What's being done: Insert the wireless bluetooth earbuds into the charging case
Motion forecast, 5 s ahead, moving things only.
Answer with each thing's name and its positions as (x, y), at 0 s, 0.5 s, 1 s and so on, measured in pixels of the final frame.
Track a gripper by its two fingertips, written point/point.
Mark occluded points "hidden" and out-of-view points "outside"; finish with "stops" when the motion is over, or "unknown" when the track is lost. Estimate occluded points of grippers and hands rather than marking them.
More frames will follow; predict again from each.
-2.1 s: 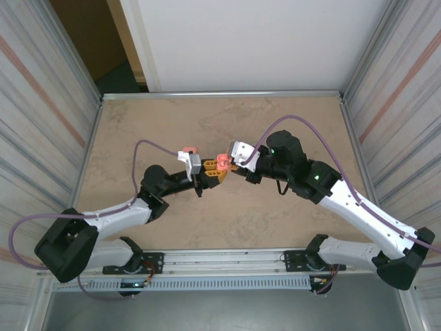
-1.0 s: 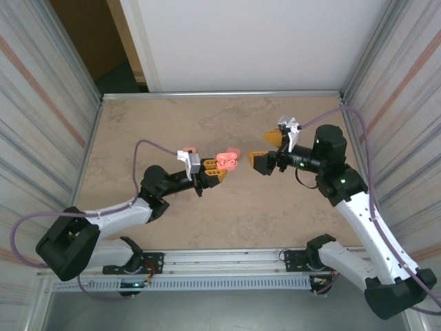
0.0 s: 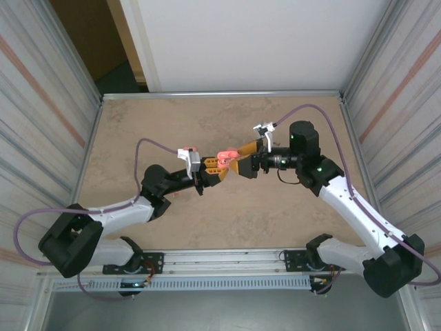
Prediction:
pink charging case: (227, 160) (228, 160) (229, 160) (229, 164) (229, 164) (230, 165) (231, 165) (232, 168) (233, 173) stops
robot's left gripper: (226, 165)/(227, 170) (227, 166)/(228, 170) (227, 166)/(228, 170) (228, 166)/(229, 171) (228, 166)/(229, 170) (228, 169)/(230, 172) (228, 166)/(231, 169) (230, 170)/(233, 171) (231, 176)/(234, 177) (228, 177)/(232, 178) (223, 179)/(229, 181)
robot's right gripper: (231, 163)/(238, 151) (228, 168)/(233, 156) (227, 171)/(233, 157) (230, 172)/(235, 156) (239, 170)/(248, 152) (265, 158)/(281, 158) (278, 155)/(294, 161) (281, 156)/(297, 162) (281, 158)/(297, 164) stops

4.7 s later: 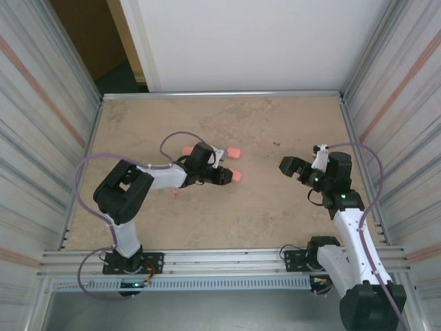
pink charging case: (189, 152) hidden (189, 152) (189, 152) (189, 152) (189, 152) hidden (187, 153) (197, 156) (210, 155) (219, 155)
robot's left gripper: (226, 177)/(232, 178) (220, 173)/(228, 175) (193, 156)/(201, 156) (163, 158)/(174, 155) (151, 162)/(166, 158) (151, 165)/(166, 161) (151, 166)/(166, 162) (151, 167)/(166, 162) (155, 166)/(169, 163) (177, 153)/(186, 156) (203, 159)/(210, 166)
robot's right gripper: (281, 161)/(298, 168) (279, 159)/(295, 165) (244, 155)/(261, 151) (212, 150)/(226, 141) (194, 153)/(205, 142) (183, 155)/(193, 143) (184, 162)/(192, 151) (188, 161)/(191, 154) (200, 163)/(203, 155) (216, 165)/(219, 154) (222, 164)/(226, 152)

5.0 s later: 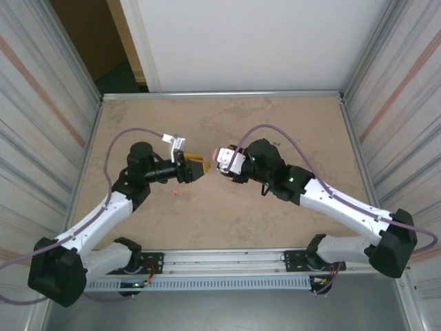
robot's left gripper: (203, 159)/(210, 166) (217, 158)/(221, 164) (221, 158)/(224, 162) (223, 159)/(225, 161) (223, 158)/(224, 160) (218, 153)/(220, 156) (215, 153)/(216, 158) stops
robot's right gripper: (222, 164)/(226, 152) (224, 164)/(228, 152) (224, 164)/(228, 152) (224, 163)/(228, 152) (226, 166)/(233, 148) (235, 160)/(247, 142) (226, 156)/(233, 142) (221, 156)/(228, 143) (222, 153)/(228, 141) (223, 148)/(229, 137) (223, 145)/(230, 135)

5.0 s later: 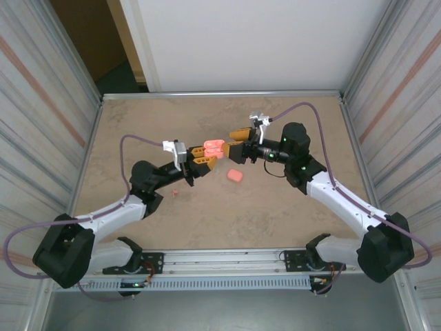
pink charging case: (214, 150) (205, 149) (198, 150) (195, 151) (196, 152) (196, 152) (196, 152) (196, 152) (196, 152) (197, 153) (203, 153)
robot's left gripper: (214, 153)/(216, 158) (208, 152)/(210, 156) (196, 154)/(199, 159) (195, 155)/(198, 161) (195, 156)/(198, 161) (196, 156)/(198, 161) (196, 156)/(198, 162) (196, 156)/(198, 162) (196, 156)/(198, 162) (196, 157)/(199, 162) (203, 156)/(205, 161)
robot's right gripper: (223, 145)/(230, 135) (227, 145)/(235, 137) (206, 162)/(214, 157) (184, 181)/(190, 177) (170, 185)/(176, 181) (166, 191)/(171, 186) (168, 193)/(173, 189) (171, 195)/(176, 191) (176, 195)/(177, 193) (190, 185)/(192, 183) (224, 160)/(226, 159)

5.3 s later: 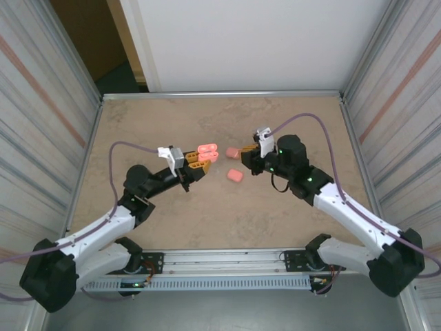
pink charging case: (207, 154) (217, 157) (220, 157) (220, 157) (220, 157) (220, 156) (220, 156) (218, 154) (213, 153) (209, 152) (206, 153)
pink earbud: (238, 152) (234, 151) (225, 152) (220, 152) (217, 153) (216, 156) (214, 159) (213, 156) (209, 155) (205, 155) (202, 156)
robot's left gripper: (207, 157)/(210, 162) (217, 161)/(219, 165) (221, 160)/(223, 164) (221, 160)/(223, 164) (221, 160)/(223, 164) (221, 160)/(222, 164) (221, 160)/(222, 164) (217, 158)/(219, 162) (214, 157)/(216, 162) (208, 156)/(211, 160) (203, 157)/(205, 162)
robot's right gripper: (240, 151)/(242, 150) (240, 147)/(242, 145) (225, 152)/(227, 150) (222, 151)/(224, 149) (219, 153)/(221, 150) (216, 157)/(220, 151) (217, 156)/(227, 143) (240, 146)/(255, 135) (247, 147)/(262, 142) (235, 160)/(247, 158) (211, 163)/(221, 161)

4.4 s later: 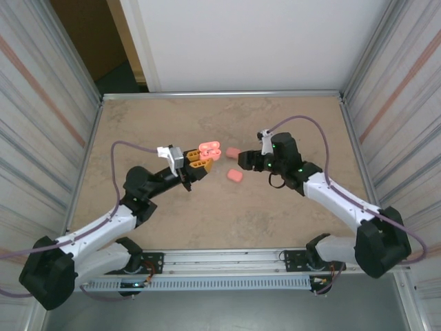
pink charging case: (209, 152) (206, 153) (203, 154) (202, 154) stops
pink earbud: (205, 154) (202, 156) (199, 157) (198, 158) stops
robot's left gripper: (210, 156)/(212, 160) (204, 157)/(206, 162) (202, 158)/(204, 163) (202, 159)/(204, 164) (202, 159)/(204, 164) (202, 160)/(205, 165) (202, 160)/(205, 165) (202, 160)/(205, 165) (200, 160)/(202, 165) stops
robot's right gripper: (239, 156)/(252, 155) (215, 162)/(225, 160) (199, 170)/(208, 167) (189, 179)/(199, 173) (186, 184)/(197, 177) (187, 187)/(196, 179) (190, 185)/(197, 179) (191, 185)/(197, 180) (185, 180)/(192, 174) (182, 180)/(189, 174) (181, 179)/(188, 173)

